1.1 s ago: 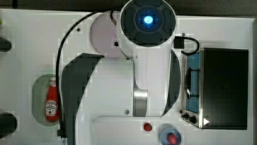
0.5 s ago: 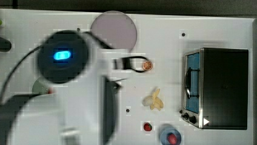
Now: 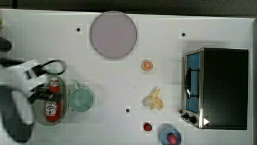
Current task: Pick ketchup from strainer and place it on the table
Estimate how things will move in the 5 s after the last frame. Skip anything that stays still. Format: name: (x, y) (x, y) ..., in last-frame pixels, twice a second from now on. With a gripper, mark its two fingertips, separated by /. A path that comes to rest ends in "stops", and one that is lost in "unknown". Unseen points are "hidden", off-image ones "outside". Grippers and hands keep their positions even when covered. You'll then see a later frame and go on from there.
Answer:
red ketchup bottle: (53, 101) (53, 101) (53, 101) (53, 101) (52, 101) (51, 101) (54, 98) (84, 80) (113, 62) (125, 69) (133, 80)
gripper: (57, 96)/(32, 90) (35, 109)/(12, 108) (51, 107)/(30, 107) (59, 108)/(41, 105) (59, 107)/(42, 105) (56, 106)/(44, 105) (54, 106)/(41, 104) (52, 85)/(35, 81) (116, 68)/(101, 63) (150, 82)/(137, 75) (141, 88)/(130, 83)

